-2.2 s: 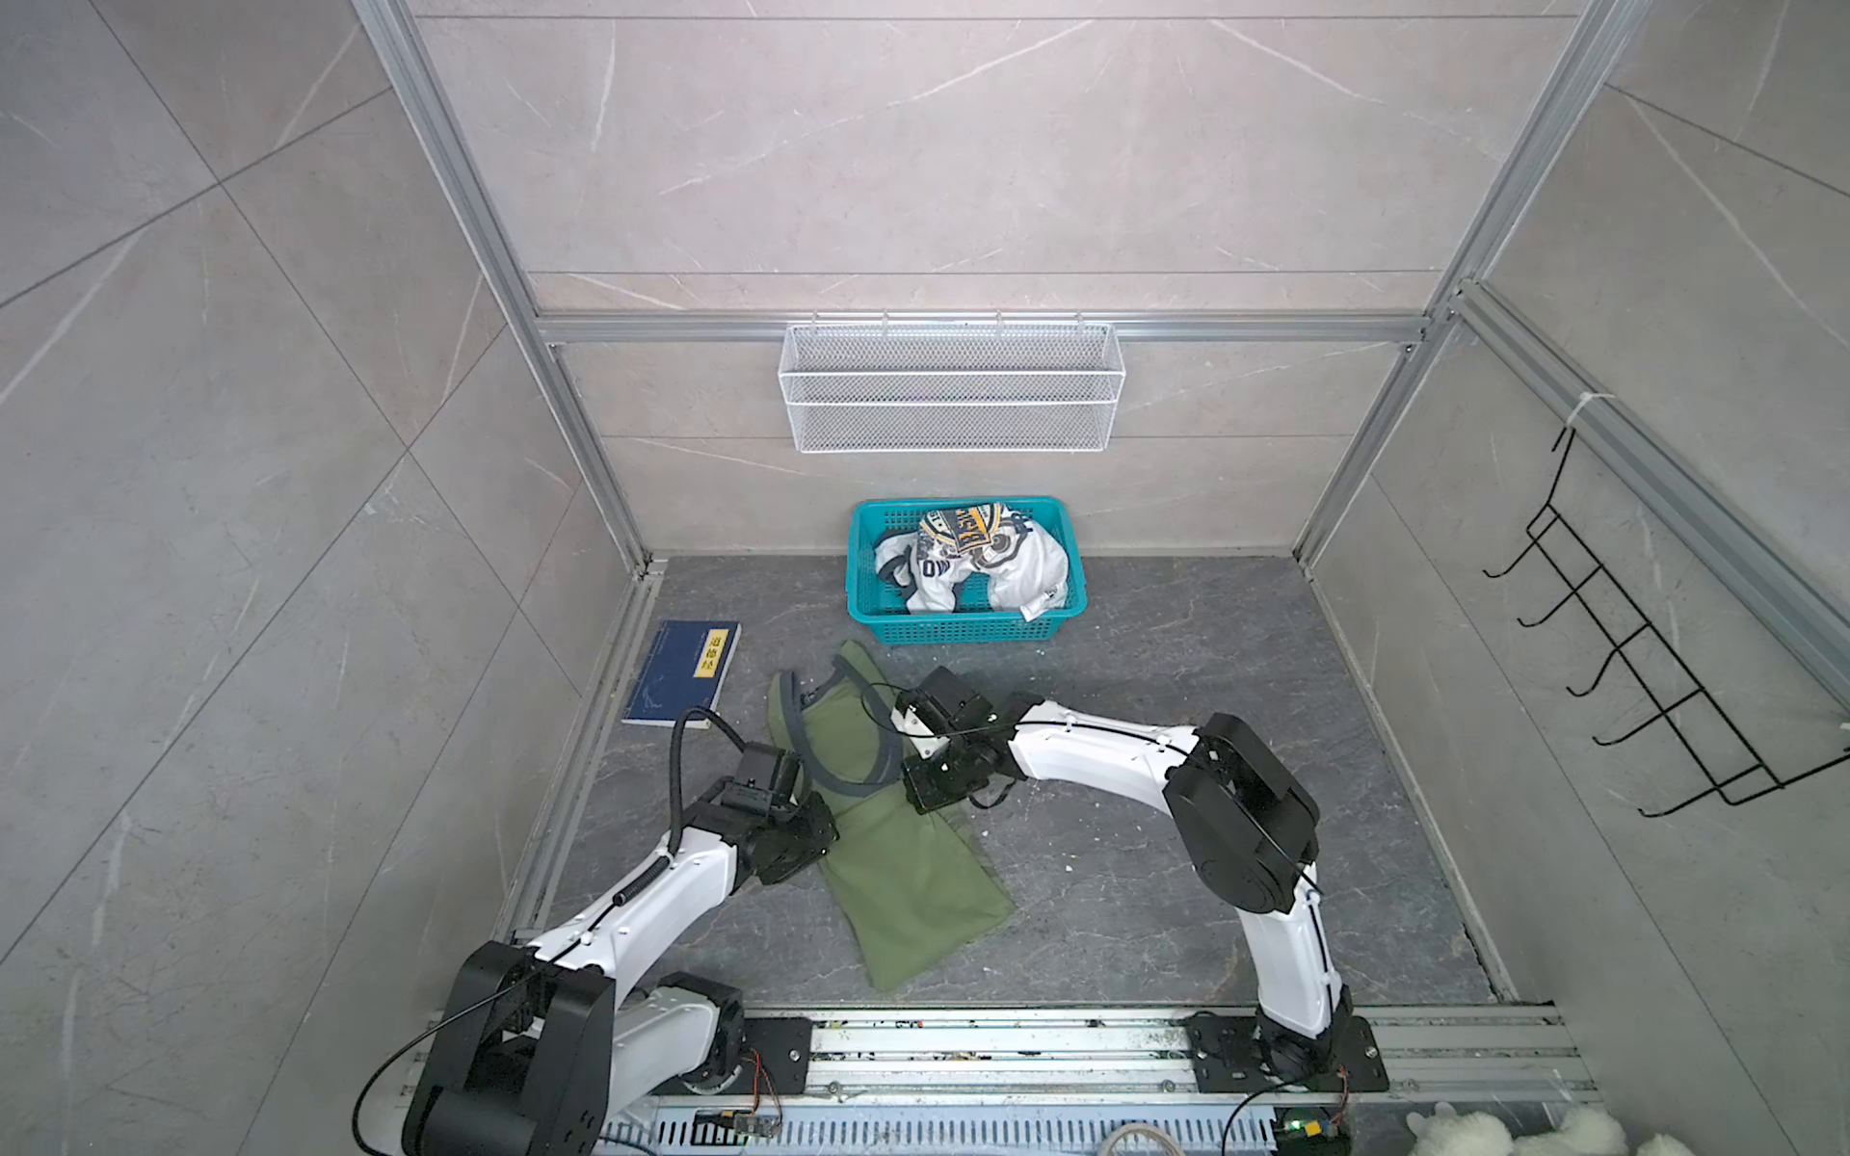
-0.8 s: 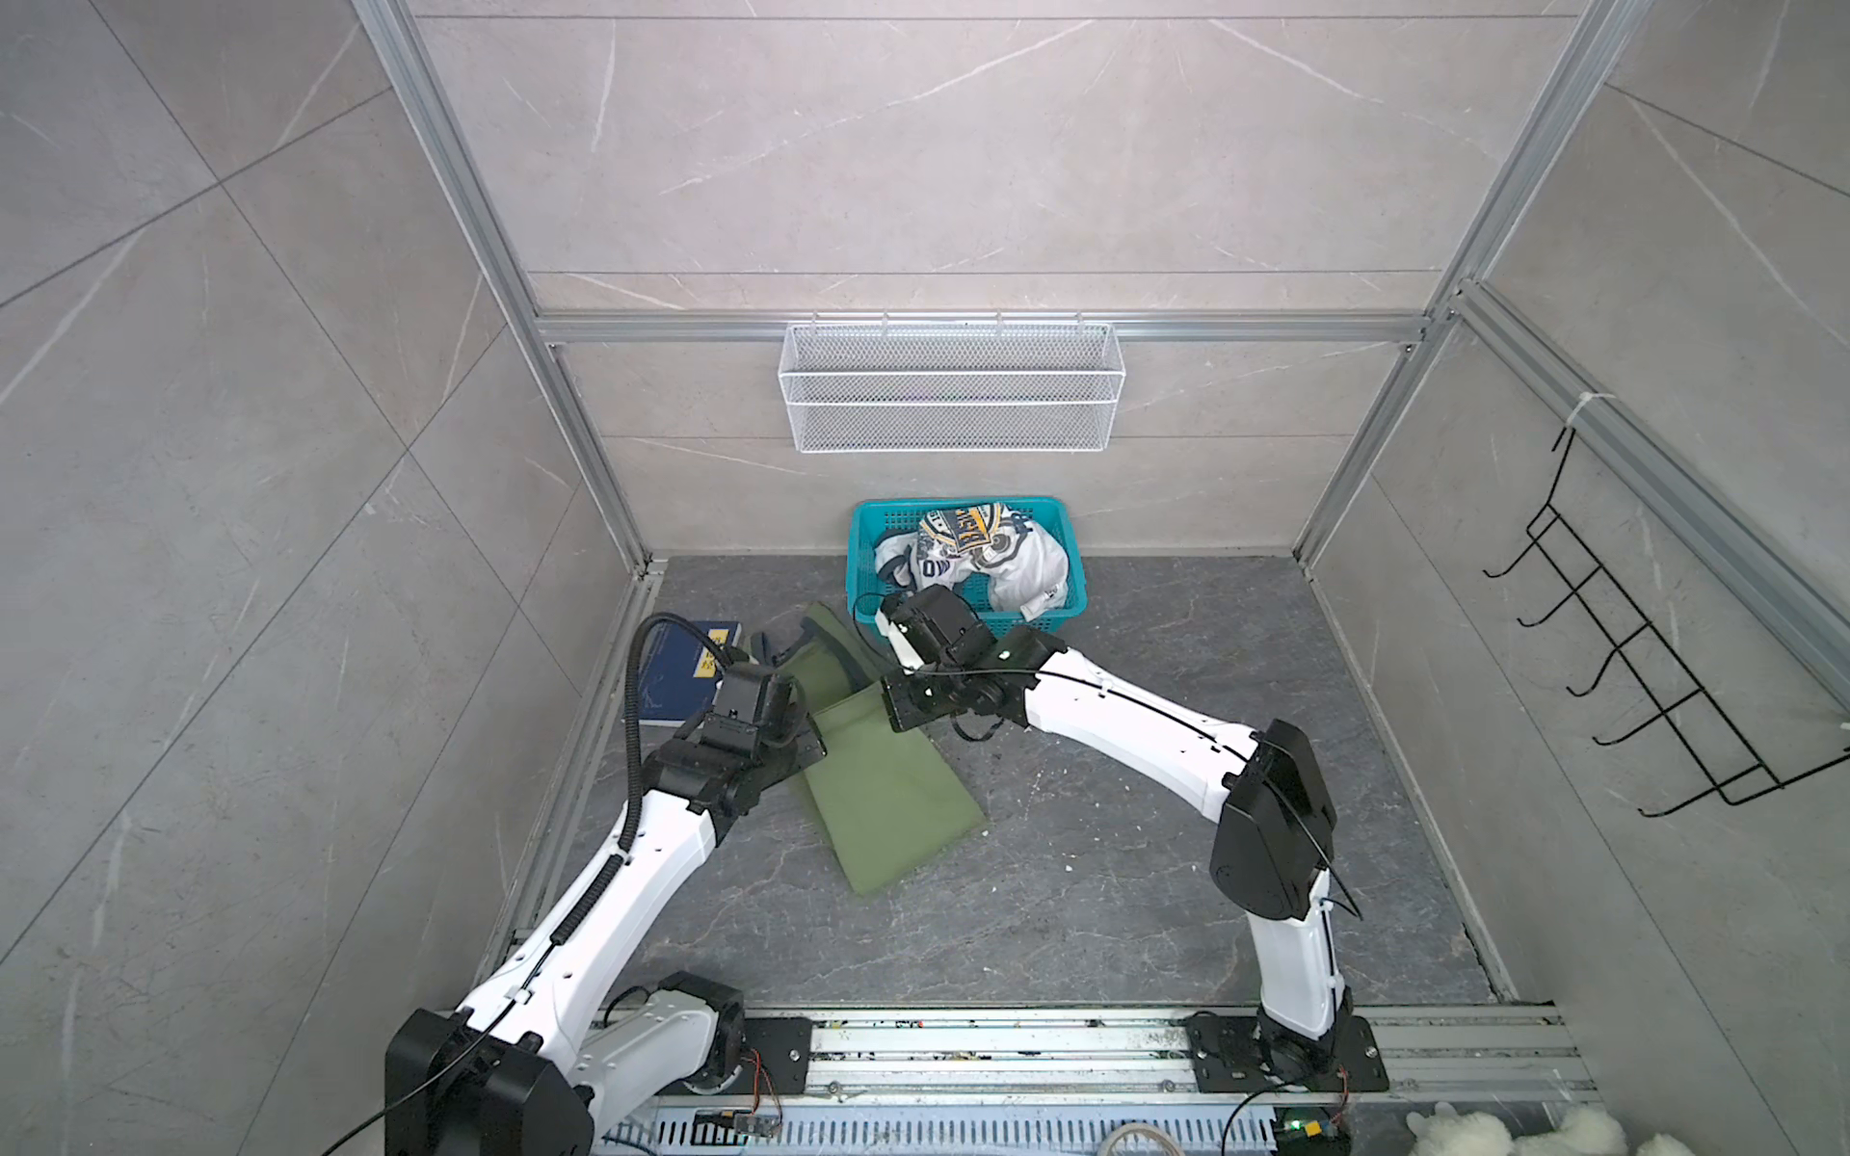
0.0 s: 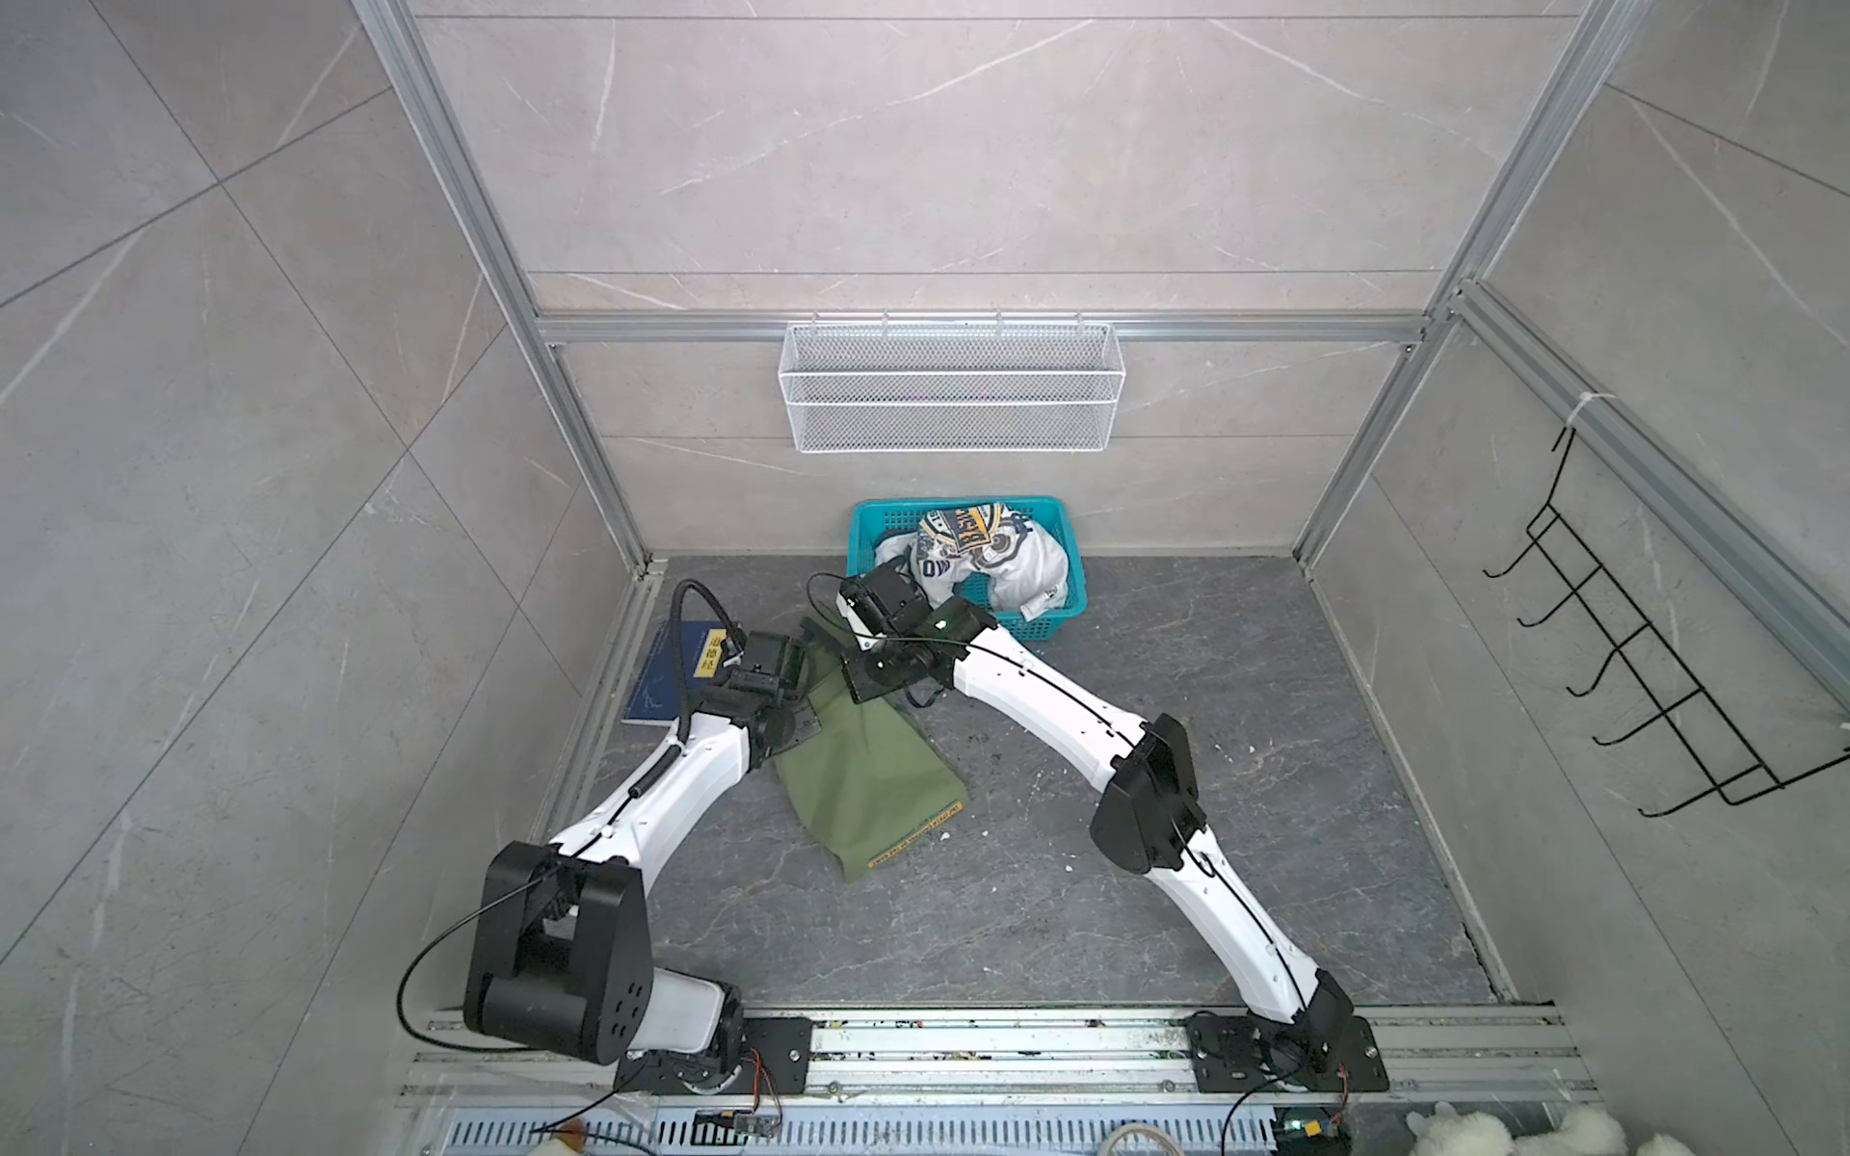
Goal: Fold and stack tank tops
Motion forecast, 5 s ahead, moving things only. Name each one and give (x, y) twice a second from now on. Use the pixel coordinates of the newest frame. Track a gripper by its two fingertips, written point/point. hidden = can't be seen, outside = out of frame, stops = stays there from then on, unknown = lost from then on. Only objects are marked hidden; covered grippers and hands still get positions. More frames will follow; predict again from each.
robot's left gripper: (780, 727)/(781, 727) (771, 737)/(801, 721) (765, 783)/(799, 751) (789, 770)/(801, 759) (820, 703)/(821, 703) (793, 751)/(793, 751) (767, 761)/(788, 739) (779, 799)/(816, 769) (813, 898)/(850, 866) (838, 879)/(862, 856) (855, 875)/(855, 875)
robot's right gripper: (857, 676)/(858, 675) (867, 675)/(869, 675) (861, 683)/(891, 674) (860, 695)/(891, 686) (874, 701)/(885, 698) (862, 678)/(871, 676) (860, 697)/(895, 688) (917, 717)/(961, 706) (950, 785)/(987, 784) (940, 790)/(965, 792) (959, 815)/(964, 816)

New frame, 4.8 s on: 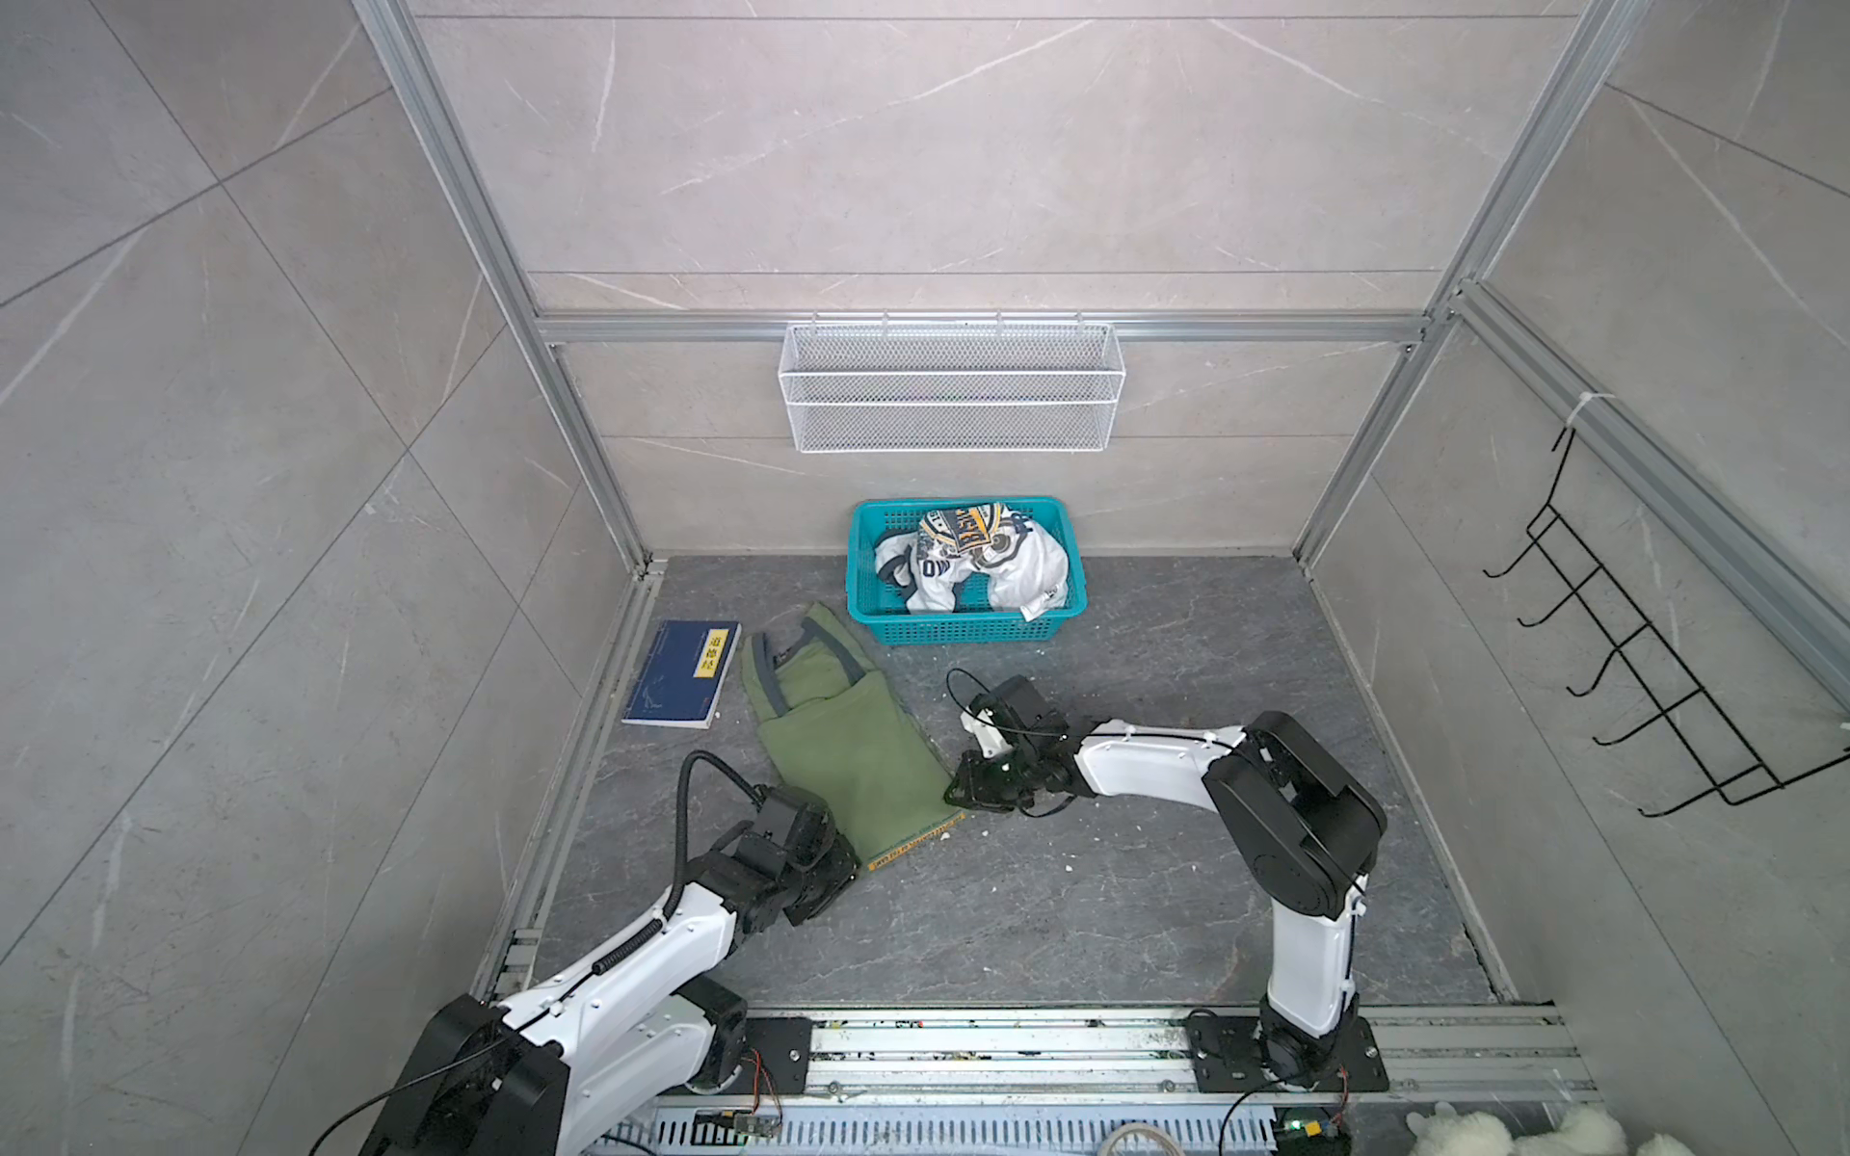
green tank top: (850, 749) (890, 775) (911, 783) (918, 778) (917, 772) (911, 772) (908, 760) stops
robot's left gripper: (850, 873)/(859, 864) (857, 878)/(857, 878) (845, 847)/(846, 847) (843, 778)/(843, 777) (832, 744)/(832, 744) (827, 735)/(833, 726) (789, 713)/(820, 684) (813, 756)/(850, 728) (812, 736)/(830, 719) (800, 732)/(830, 708) (821, 792)/(861, 764)
robot's right gripper: (946, 800)/(957, 801) (990, 829)/(992, 830) (1002, 824)/(1003, 824) (989, 758)/(990, 758) (968, 719)/(969, 720) (948, 696)/(961, 699) (955, 677)/(988, 681) (939, 710)/(978, 711) (934, 696)/(968, 695) (944, 700)/(984, 695) (942, 758)/(989, 746)

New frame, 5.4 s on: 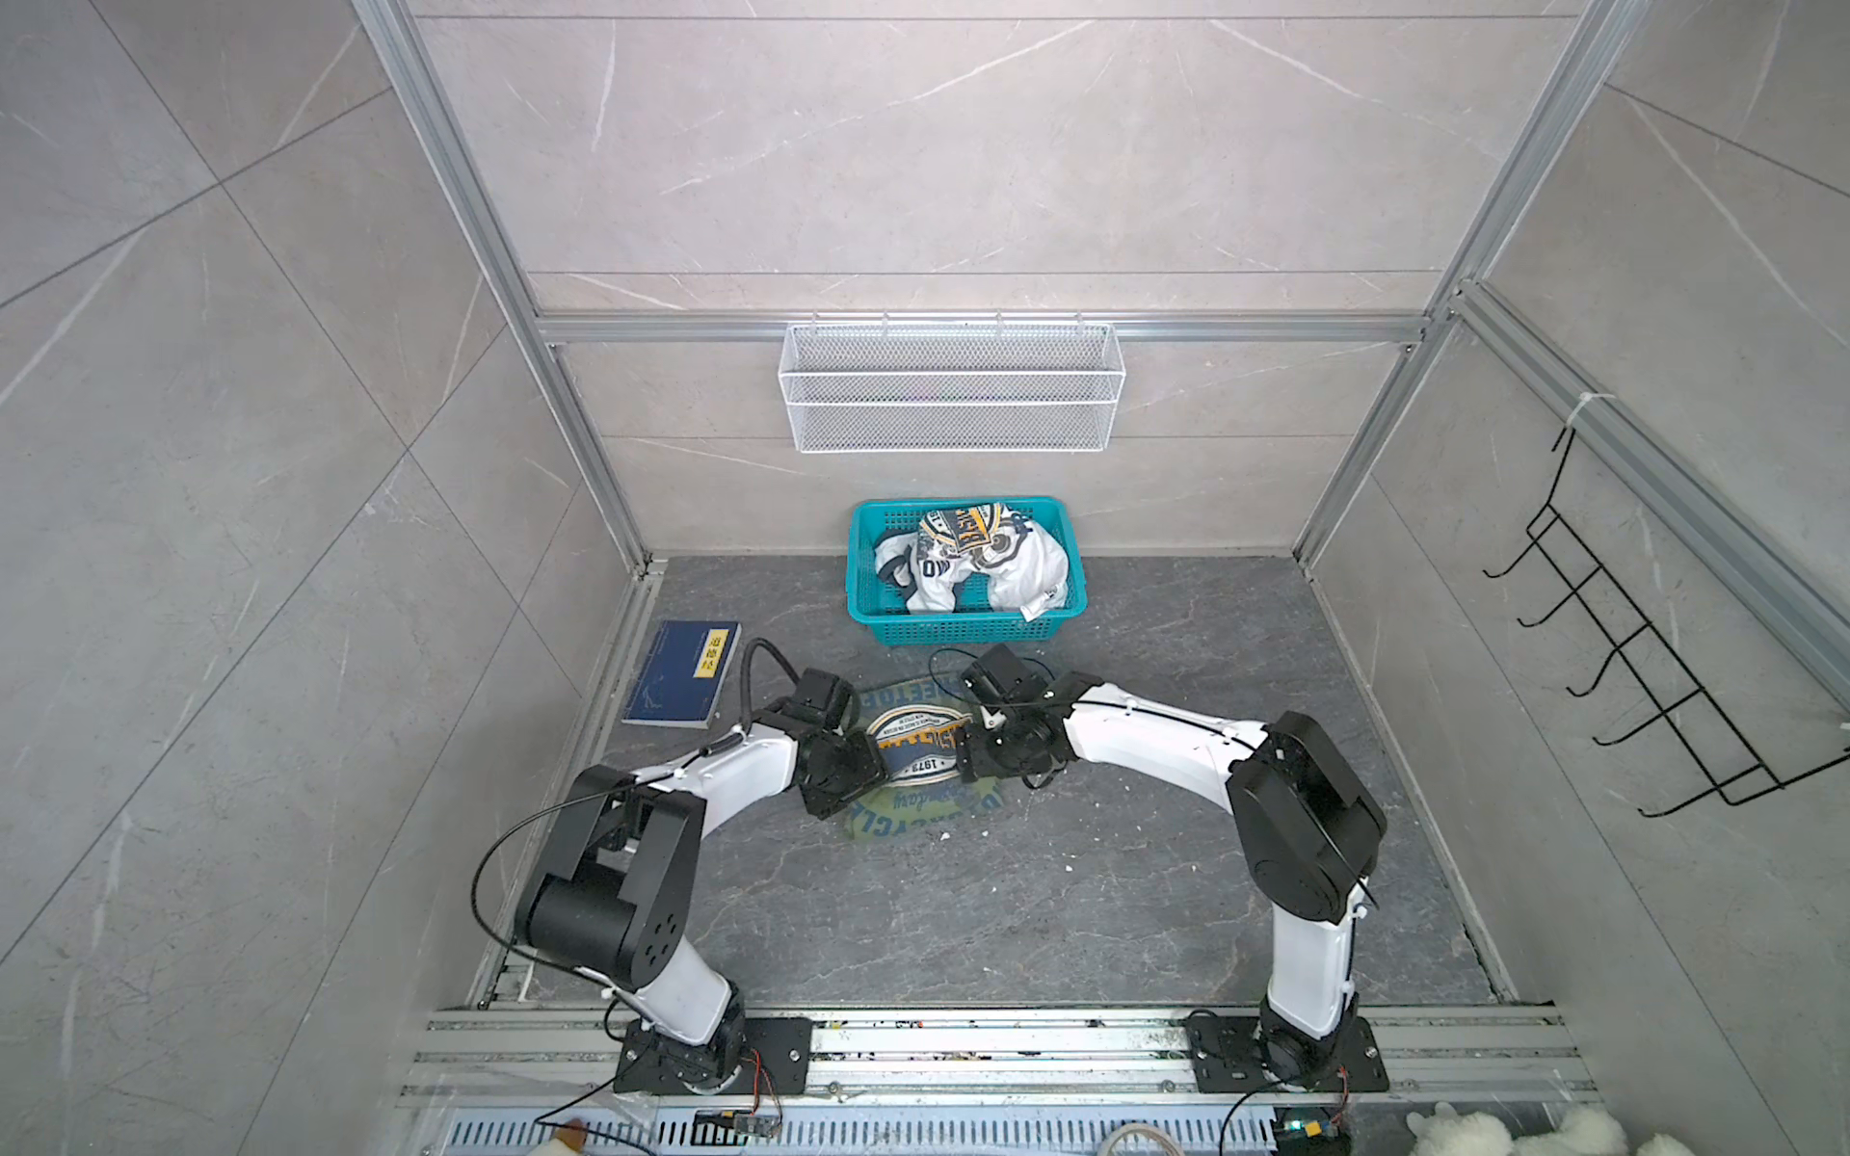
green tank top: (919, 751) (1051, 739) (1119, 733) (1140, 728) (1152, 704) (1162, 679) (1162, 647) (1165, 626) (1168, 609) stops
robot's left gripper: (856, 799)/(892, 778) (976, 761)/(1005, 753) (1073, 738)/(1109, 732) (943, 726)/(992, 718) (866, 746)/(916, 734) (825, 750)/(874, 733) (811, 747)/(862, 731) (794, 749)/(846, 731) (814, 732)/(865, 717) (892, 608)/(941, 596) (906, 578)/(943, 567)
robot's right gripper: (960, 765)/(1006, 759) (1093, 726)/(1143, 735) (1153, 740)/(1210, 755) (1109, 829)/(1162, 845) (1103, 774)/(1149, 788) (1137, 755)/(1186, 765) (1164, 714)/(1210, 726) (1181, 655)/(1229, 659) (1204, 679)/(1254, 690) (1166, 698)/(1214, 720) (1147, 722)/(1191, 742)

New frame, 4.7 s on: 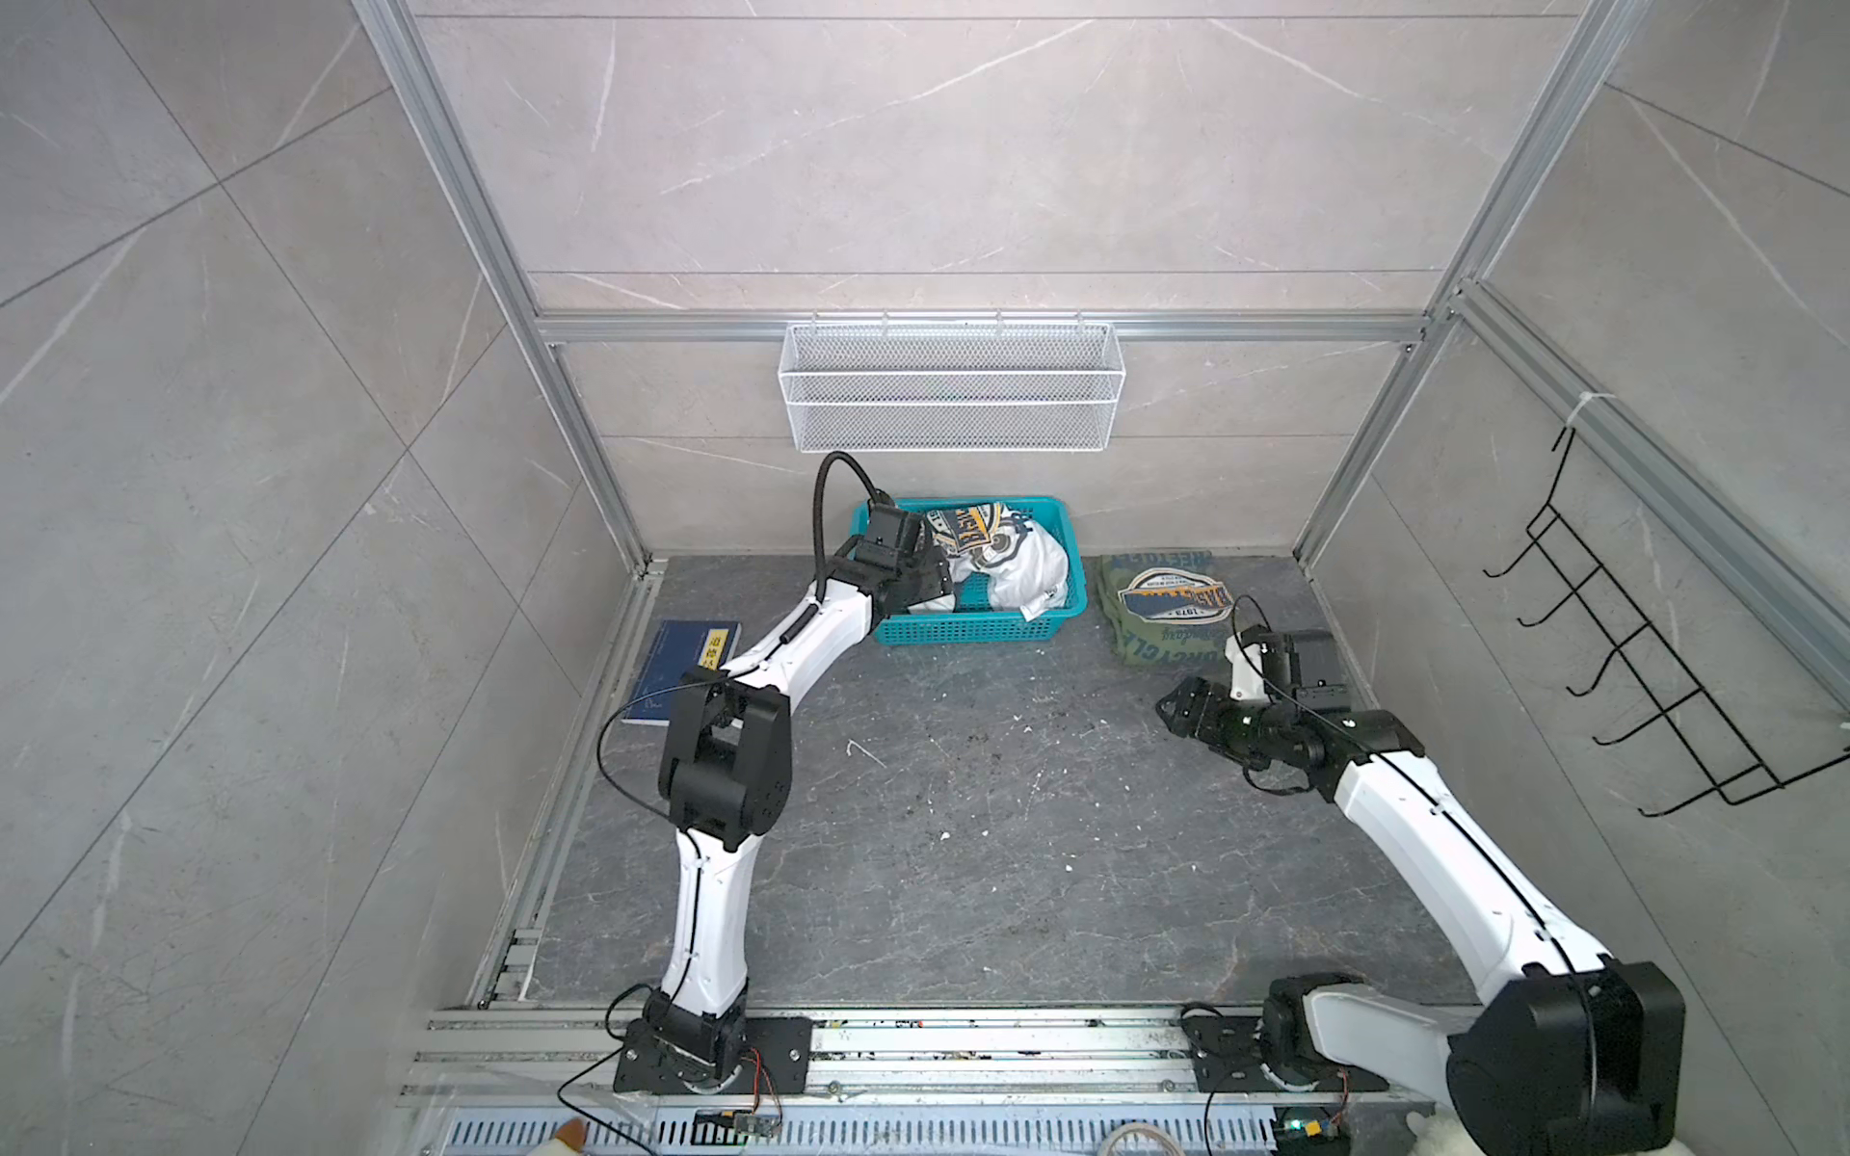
white tank top with navy trim: (974, 561) (974, 561) (977, 561) (977, 553) (989, 589) (1052, 699) (977, 817) stops
robot's left gripper: (898, 584)/(944, 571) (912, 585)/(939, 577) (931, 575)/(931, 574) (950, 499)/(950, 498) (1045, 447)/(1045, 447) (1030, 551)/(1030, 551) (795, 829)/(839, 819) (872, 890)/(926, 896) (917, 896)/(960, 907) (920, 890)/(920, 890) (885, 860)/(887, 860)
robot's right gripper: (1158, 707)/(1205, 729) (1148, 732)/(1191, 751) (1153, 737)/(1196, 756) (1153, 738)/(1196, 756) (1154, 738)/(1197, 757) (1169, 718)/(1214, 734) (1140, 780)/(1185, 794) (1143, 813)/(1189, 831) (1142, 833)/(1185, 856) (1151, 843)/(1190, 866) (1157, 866)/(1186, 881)

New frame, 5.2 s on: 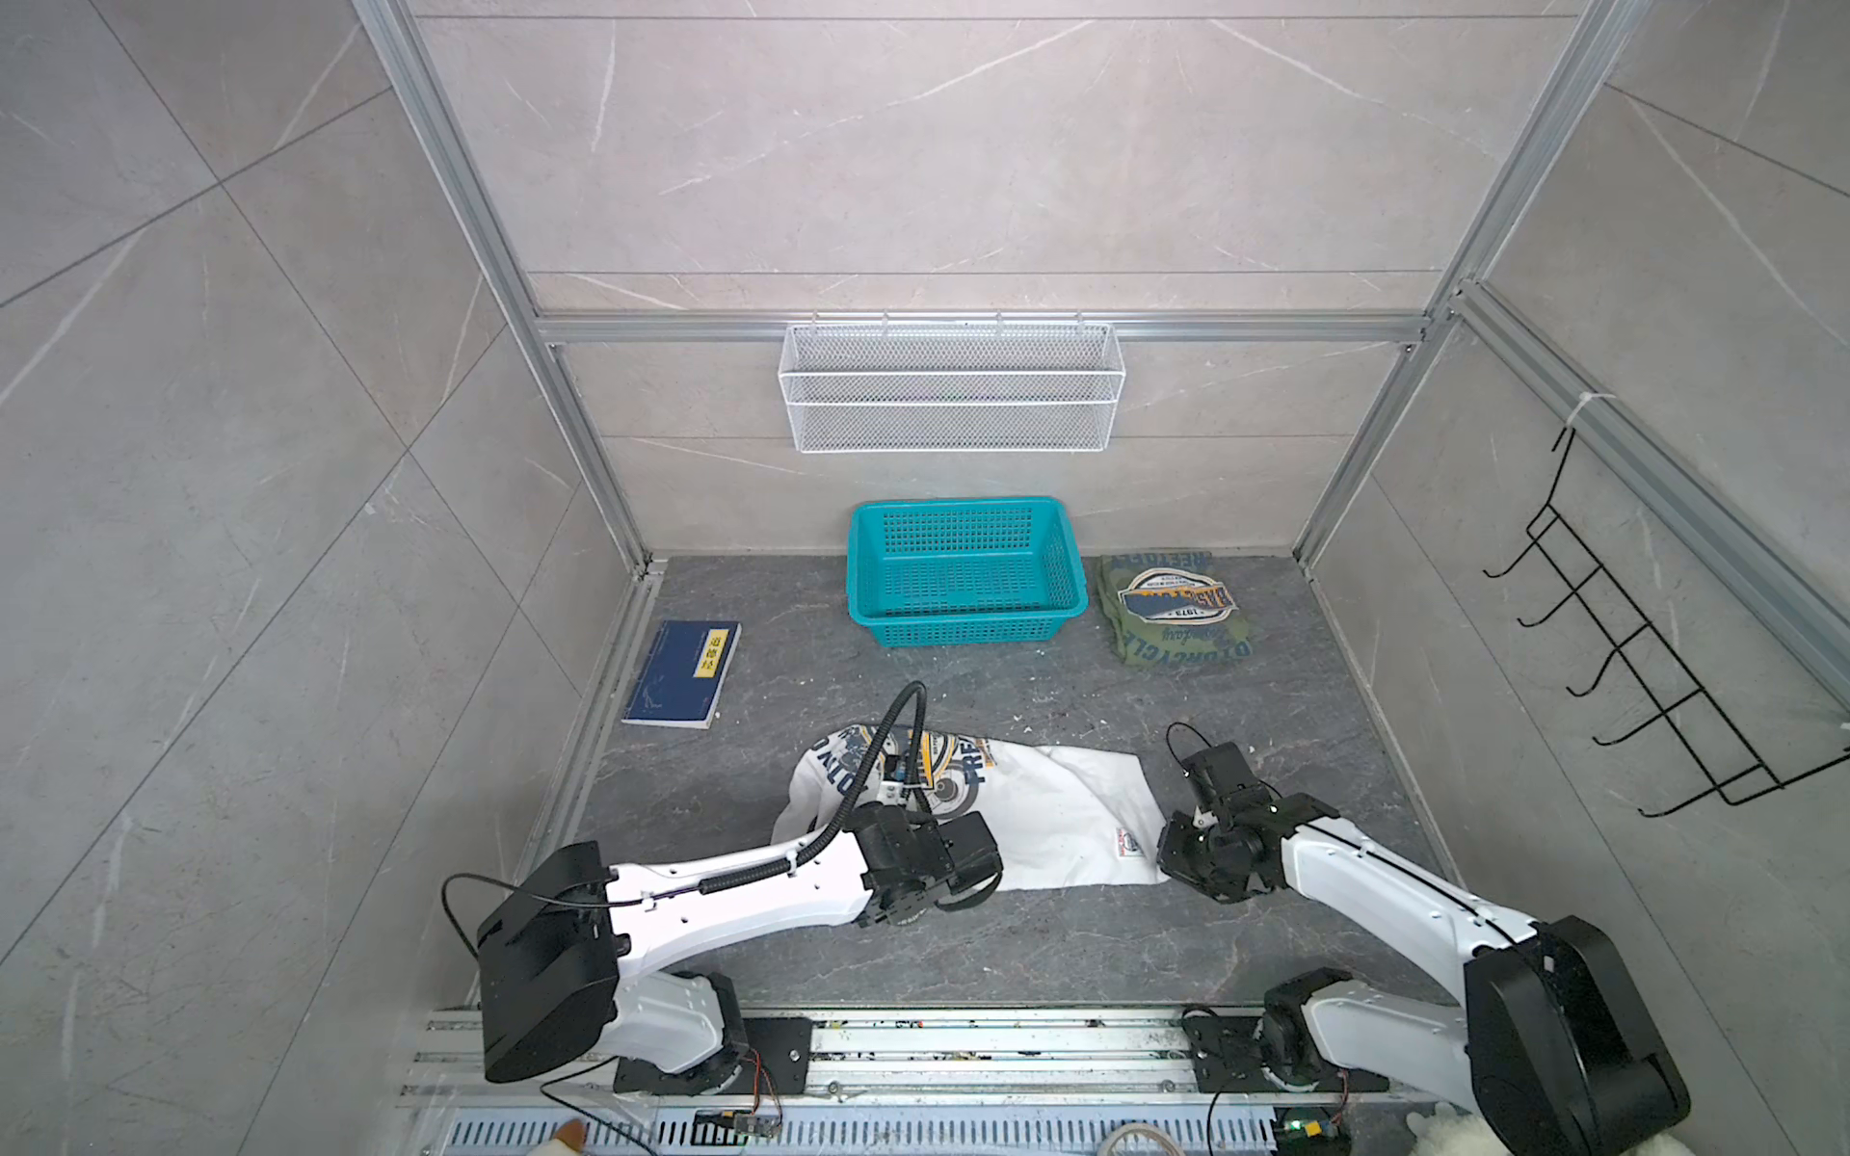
white tank top with navy trim: (966, 815) (969, 802) (962, 804) (996, 831) (997, 801) (1000, 758) (1001, 841) (993, 896) (990, 877) stops
robot's left gripper: (881, 857)/(882, 857) (783, 780)/(784, 780) (656, 725)/(657, 725) (712, 691)/(714, 691) (745, 700)/(747, 699) (626, 680)/(628, 679) (581, 735)/(583, 735) (735, 747)/(736, 746) (741, 721)/(742, 721) (739, 709)/(783, 695) (863, 775)/(910, 772)
robot's right gripper: (1163, 864)/(1176, 871) (1208, 778)/(1209, 779) (1323, 707)/(1323, 707) (1258, 666)/(1259, 667) (1192, 671)/(1193, 671) (1349, 626)/(1350, 626) (1500, 672)/(1501, 672) (1182, 716)/(1182, 717) (1165, 683)/(1166, 683) (1157, 664)/(1189, 675) (1134, 737)/(1167, 748)

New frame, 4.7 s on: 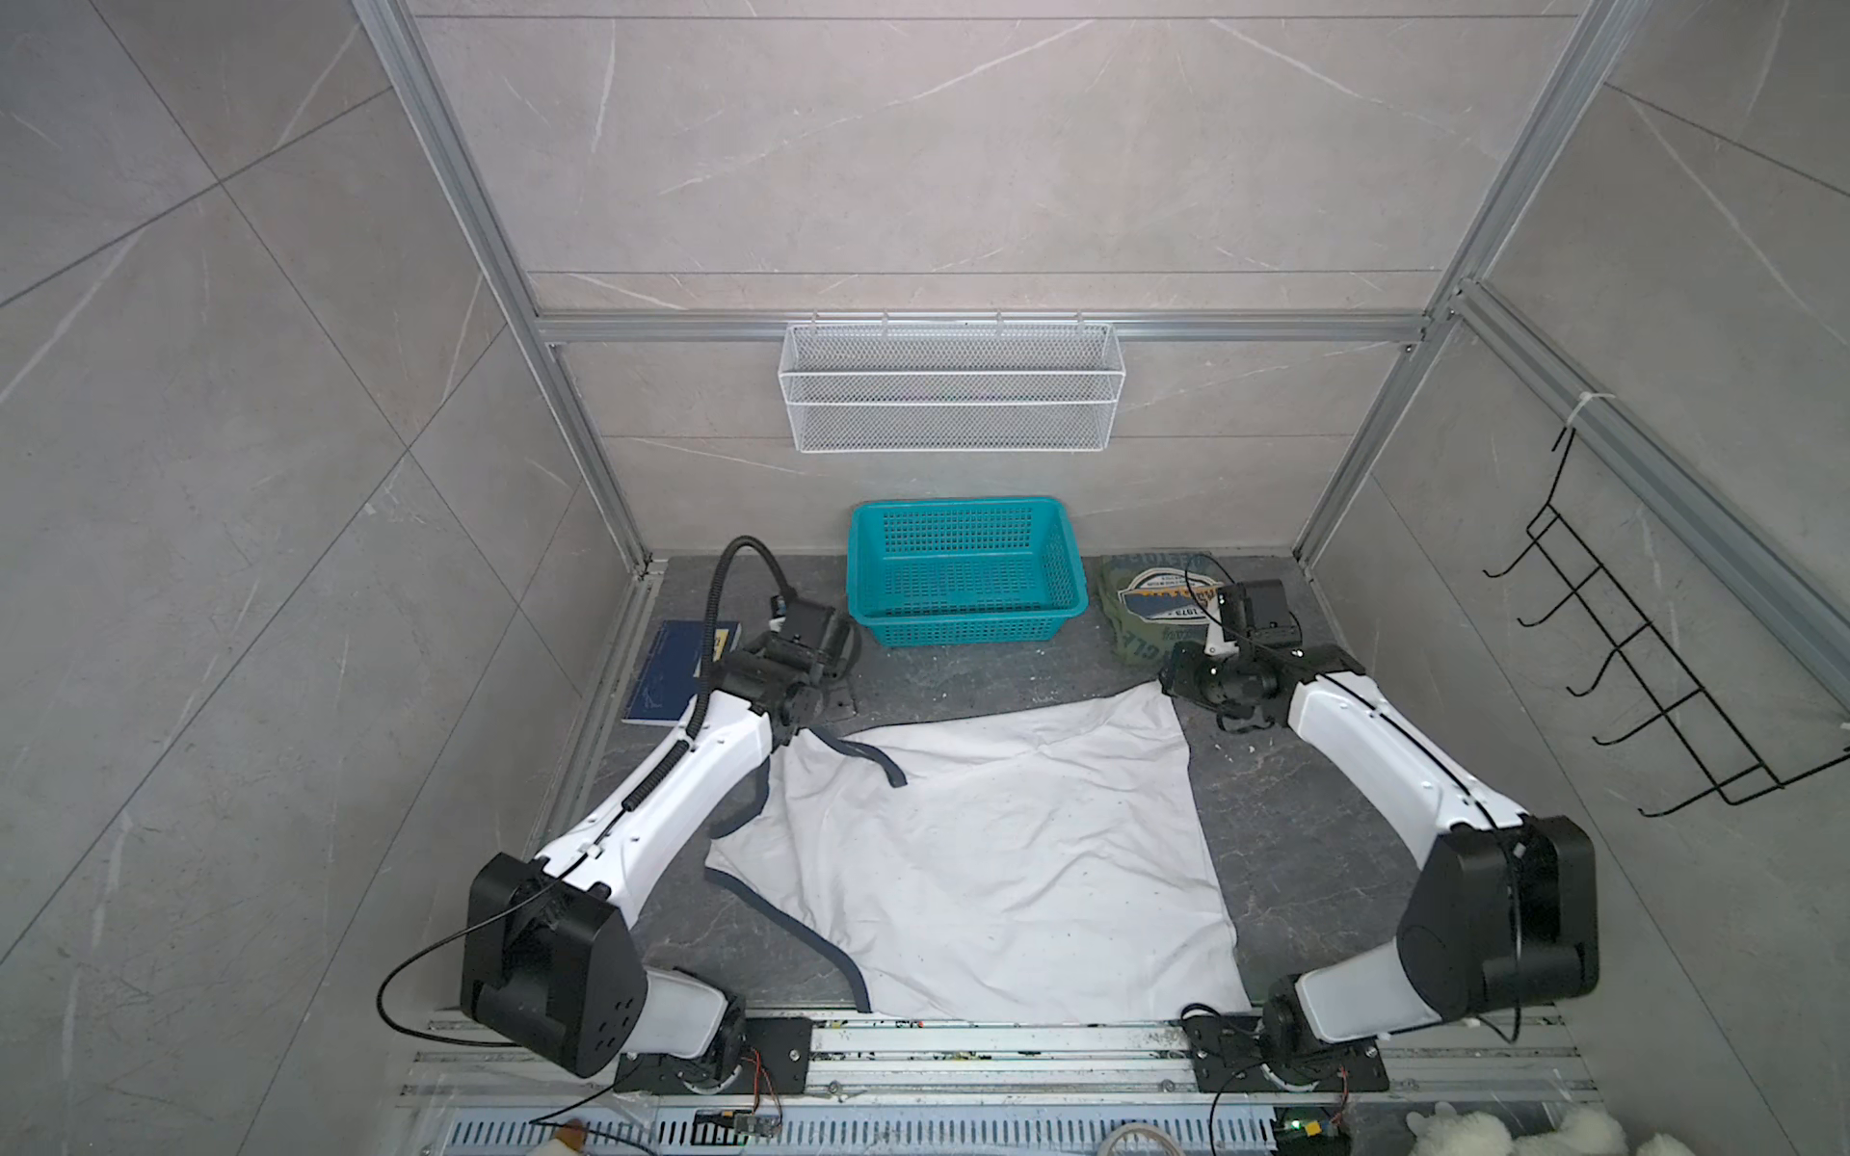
robot's left gripper: (789, 704)/(838, 693) (876, 785)/(919, 781) (909, 775)/(912, 775) (885, 671)/(893, 669) (804, 711)/(852, 696) (758, 826)/(805, 801) (746, 859)/(782, 820) (698, 896)/(730, 846) (759, 765)/(794, 732) (748, 762)/(780, 729) (725, 766)/(756, 731)
robot's right gripper: (1160, 676)/(1194, 688) (1132, 756)/(1165, 768) (1125, 777)/(1157, 790) (1124, 786)/(1157, 799) (1123, 787)/(1156, 800) (1114, 776)/(1147, 789) (1115, 775)/(1148, 792) (1117, 772)/(1149, 791) (1096, 714)/(1128, 730) (1096, 701)/(1127, 718) (1090, 696)/(1122, 710)

